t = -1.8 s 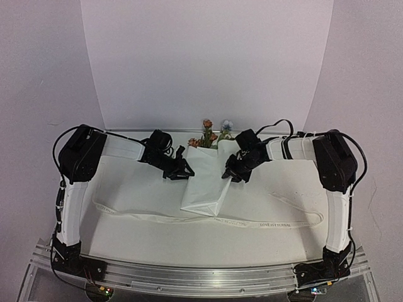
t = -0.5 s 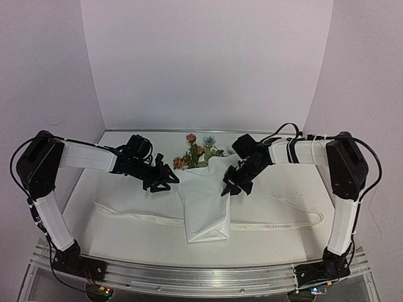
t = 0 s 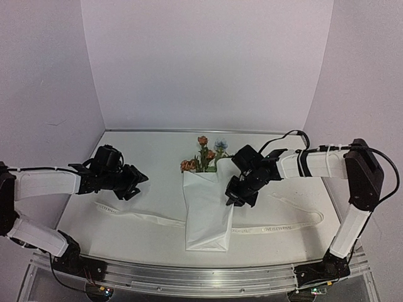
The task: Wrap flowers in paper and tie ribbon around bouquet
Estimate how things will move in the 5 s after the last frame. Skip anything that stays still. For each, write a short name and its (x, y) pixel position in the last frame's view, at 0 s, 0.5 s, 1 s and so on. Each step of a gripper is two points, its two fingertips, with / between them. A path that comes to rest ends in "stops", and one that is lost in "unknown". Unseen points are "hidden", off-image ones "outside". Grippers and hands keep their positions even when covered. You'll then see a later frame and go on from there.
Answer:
white wrapping paper: (209, 206) (210, 207) (213, 207) (216, 205) (217, 203) (211, 203) (200, 204) (196, 207) (195, 208) stops
cream printed ribbon: (212, 223) (212, 223) (212, 223) (212, 223) (212, 223) (210, 219) (207, 212) stops
left gripper: (149, 179)/(140, 191) (106, 197)/(96, 215) (100, 203)/(90, 219) (103, 204)/(95, 215) (102, 200)/(95, 208) (102, 195)/(94, 203) (103, 192)/(95, 200) (108, 194)/(98, 203) (117, 194)/(103, 208) (128, 200)/(112, 216) (147, 216)/(132, 229)
right gripper: (226, 204)/(230, 205) (225, 206)/(229, 208) (222, 203)/(243, 214) (258, 209)/(279, 217) (285, 218)/(303, 226) (294, 218)/(305, 224) (295, 209)/(299, 212) (285, 201)/(291, 205) (263, 197)/(275, 205) (244, 195)/(260, 206) (235, 192)/(252, 202)

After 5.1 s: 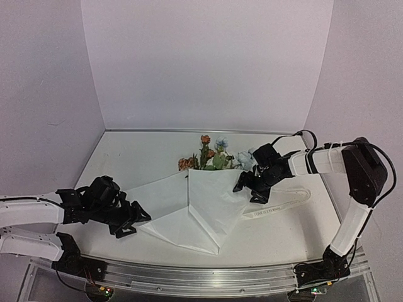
white wrapping paper: (192, 208) (188, 205) (201, 201) (204, 197) (205, 195) (207, 194) (209, 196) (210, 197) stops
left gripper: (151, 219)/(137, 232) (149, 225)/(145, 228) (169, 211)/(166, 214) (171, 213)/(168, 216) (173, 213)/(170, 215) (184, 215)/(180, 218) (204, 221)/(200, 224) (209, 226)/(205, 229) (212, 227)/(209, 230) (213, 227)/(210, 230) (204, 203)/(200, 207)
right gripper: (233, 191)/(250, 201) (227, 189)/(245, 198) (225, 187)/(246, 196) (234, 190)/(257, 198) (224, 218)/(235, 222) (212, 219)/(222, 222) (216, 221)/(229, 224) (223, 212)/(241, 216) (225, 194)/(243, 201) (232, 197)/(236, 200) (232, 200)/(236, 202)

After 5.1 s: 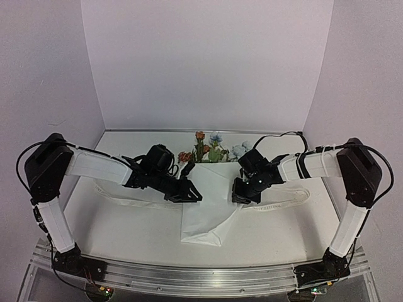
left gripper: (202, 199)/(198, 202) (207, 215)/(203, 218) (212, 231)/(209, 233) (213, 233)/(209, 235) (212, 231)/(209, 234) (213, 229)/(209, 232) (213, 228)/(210, 231) (215, 226)/(211, 229) stops
right gripper: (232, 200)/(236, 203) (232, 196)/(243, 200) (232, 191)/(249, 197) (233, 190)/(252, 196) (234, 190)/(254, 195) (229, 157)/(250, 161) (222, 153)/(238, 154) (222, 155)/(231, 156) (219, 158)/(229, 161) (226, 142)/(245, 148) (271, 176)/(292, 179)

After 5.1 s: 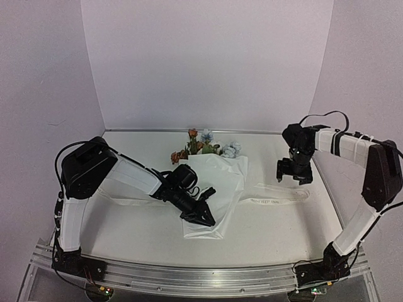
cream printed ribbon: (208, 199) (208, 199) (207, 199) (205, 198) (199, 197) (194, 195) (189, 195) (189, 195) (190, 196) (191, 192) (194, 187)
left gripper: (215, 224)/(212, 226) (215, 224)/(212, 226) (216, 221)/(212, 224) (213, 217)/(208, 220) (196, 207)/(188, 213) (178, 198)/(169, 205) (156, 190)/(144, 201) (116, 189)/(101, 206) (107, 190)/(95, 203) (117, 171)/(110, 178) (140, 149)/(137, 153)
right gripper: (278, 182)/(300, 184) (298, 195)/(314, 199) (300, 193)/(308, 196) (296, 190)/(298, 192) (266, 185)/(268, 187) (236, 179)/(239, 182) (211, 176)/(214, 179) (208, 183)/(211, 185) (208, 186)/(211, 189) (207, 186)/(210, 189) (208, 182)/(213, 185)

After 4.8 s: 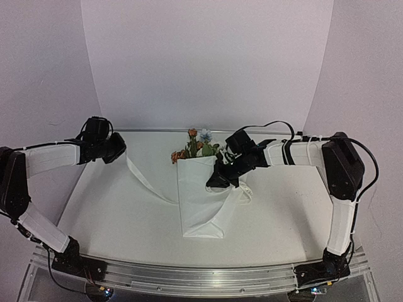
cream printed ribbon: (191, 187) (199, 186) (207, 185) (210, 184) (211, 184) (216, 185) (220, 192) (224, 198) (223, 194) (219, 185) (217, 187)
left gripper: (126, 148)/(123, 152) (160, 151)/(158, 155) (194, 155)/(192, 158) (206, 155)/(205, 157) (208, 153)/(206, 156) (209, 157)/(207, 160) (211, 170)/(208, 173) (212, 183)/(209, 186) (208, 176)/(205, 178) (201, 158)/(198, 161) (196, 158)/(193, 162)
right gripper: (206, 184)/(209, 187) (211, 179)/(219, 183) (216, 174)/(230, 179) (209, 170)/(221, 178) (205, 167)/(213, 177) (231, 169)/(235, 174) (241, 184)/(245, 189) (250, 200)/(254, 204) (251, 192)/(254, 196) (246, 171)/(249, 176) (243, 170)/(246, 175)

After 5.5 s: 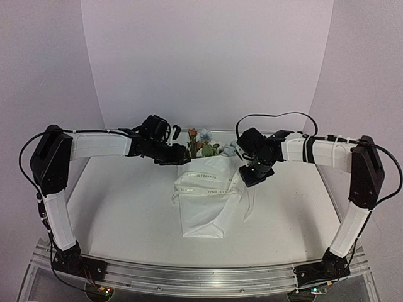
cream printed ribbon: (214, 189) (211, 189) (209, 189) (208, 187) (206, 183) (204, 183) (205, 183) (206, 184) (206, 184) (208, 186) (203, 185)
left gripper: (191, 159)/(188, 162) (174, 162)/(170, 165) (157, 164)/(153, 168) (152, 178)/(149, 182) (177, 165)/(174, 168) (192, 176)/(189, 179) (207, 208)/(204, 210) (212, 220)/(209, 222) (212, 222)/(209, 224) (212, 222)/(209, 225) (213, 219)/(210, 221)
right gripper: (239, 169)/(242, 174) (238, 168)/(242, 173) (238, 168)/(241, 173) (235, 163)/(238, 168) (225, 149)/(228, 155) (215, 142)/(219, 147) (219, 150)/(222, 153) (220, 152)/(223, 155) (219, 151)/(222, 154) (222, 165)/(225, 168) (210, 160)/(214, 163)

